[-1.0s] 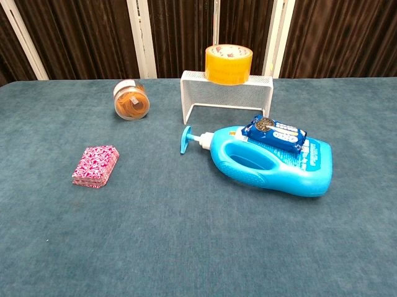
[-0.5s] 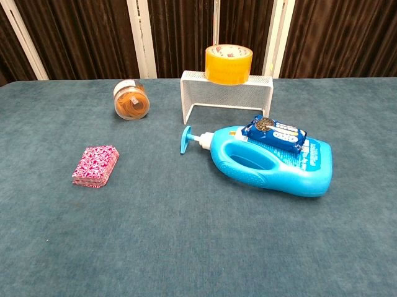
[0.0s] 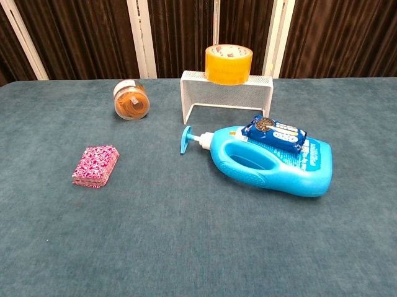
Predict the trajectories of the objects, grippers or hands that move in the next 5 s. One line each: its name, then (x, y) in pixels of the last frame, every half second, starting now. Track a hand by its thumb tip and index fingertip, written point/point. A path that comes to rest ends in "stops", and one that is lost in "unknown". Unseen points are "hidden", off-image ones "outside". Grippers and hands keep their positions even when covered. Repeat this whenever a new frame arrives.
pink patterned stack of playing cards: (96, 164) (96, 164) (96, 164) (99, 160) (55, 156) (29, 176) (29, 184) (31, 184) (40, 181) (61, 176) (84, 200)
pink patterned stack of playing cards: (96, 167) (96, 167) (96, 167) (99, 163) (55, 158) (29, 179) (29, 186) (30, 186) (35, 186) stops
left robot hand: outside (58, 180)/(86, 127) (89, 187)/(114, 140) (95, 178)/(115, 142) (49, 176)/(75, 137) (20, 197)/(51, 155) (15, 205)/(53, 153) (11, 206)/(46, 163) (29, 202)/(57, 162) (49, 199)/(80, 156) (69, 224)/(105, 179)

